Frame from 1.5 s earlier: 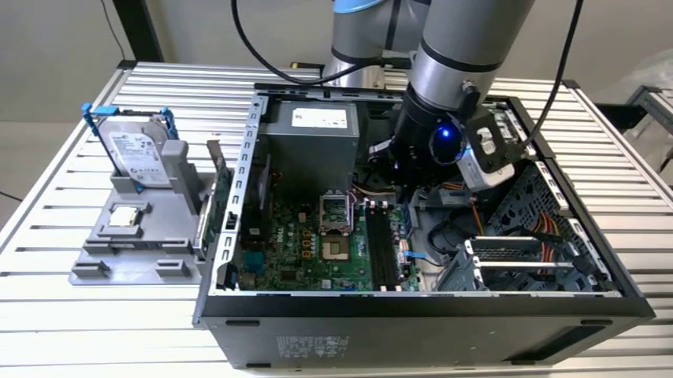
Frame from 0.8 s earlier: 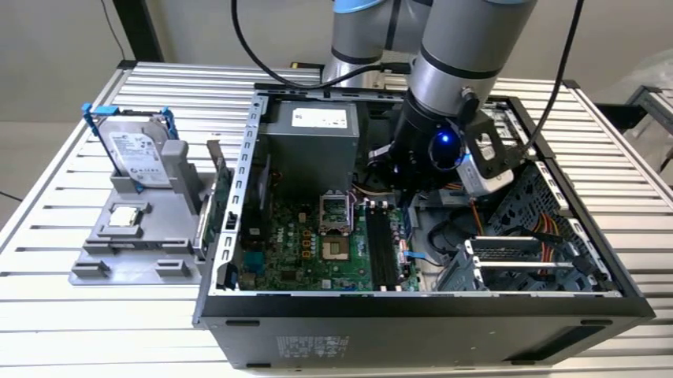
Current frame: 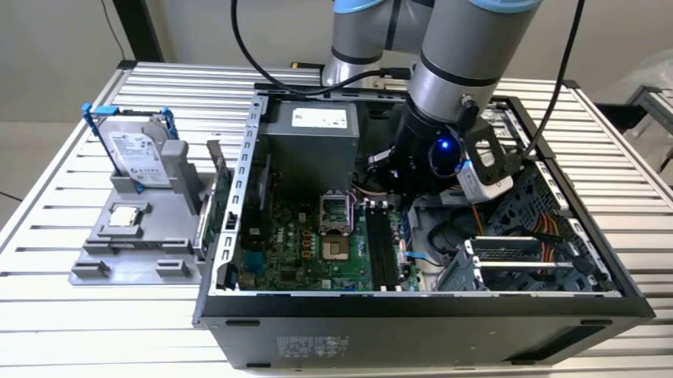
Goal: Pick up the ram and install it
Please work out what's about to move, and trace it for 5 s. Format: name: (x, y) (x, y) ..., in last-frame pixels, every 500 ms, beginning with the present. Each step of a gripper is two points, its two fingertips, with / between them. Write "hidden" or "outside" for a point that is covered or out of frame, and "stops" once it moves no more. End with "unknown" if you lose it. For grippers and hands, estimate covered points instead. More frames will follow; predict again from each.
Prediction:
RAM stick: (402, 211) (401, 214) (401, 216) (401, 218) (401, 221) (401, 223) (400, 226) (399, 228) (399, 230) stops
gripper: (402, 206)/(402, 206) (401, 209)/(401, 209) (401, 212)/(401, 212) (401, 214)/(401, 214) (400, 217)/(400, 217) (400, 219)/(400, 219) (399, 221)/(399, 221) (398, 223)/(398, 223) (398, 225)/(398, 225) stops

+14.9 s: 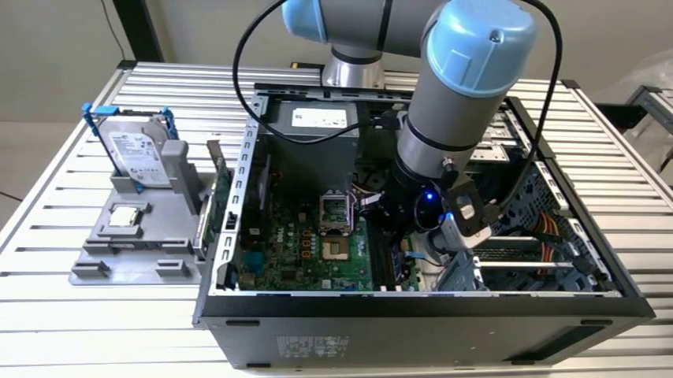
gripper: (393, 240)/(393, 240) (393, 240)/(393, 240) (393, 240)/(393, 240) (392, 241)/(392, 241) (392, 243)/(392, 243) (392, 243)/(392, 243) (400, 242)/(384, 241) (422, 239)/(365, 237) (422, 238)/(365, 237) (424, 234)/(367, 232) (426, 229)/(368, 227)

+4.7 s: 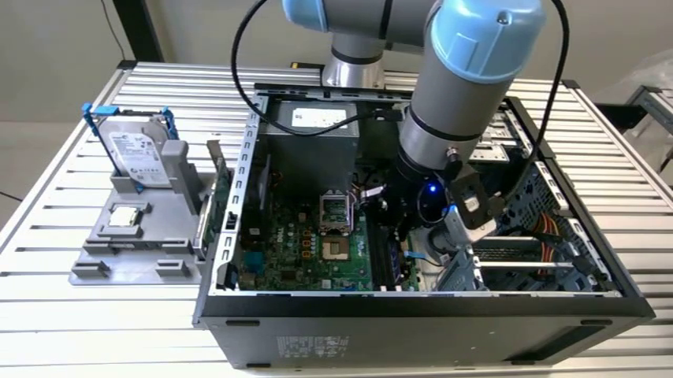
gripper: (425, 232)/(367, 230) (427, 228)/(368, 226) (429, 223)/(370, 221) (431, 219)/(371, 217) (433, 216)/(372, 213) (435, 212)/(373, 210) (436, 209)/(373, 207) (436, 208)/(373, 206) (427, 210)/(382, 208) (403, 213)/(403, 213) (403, 213)/(403, 213)

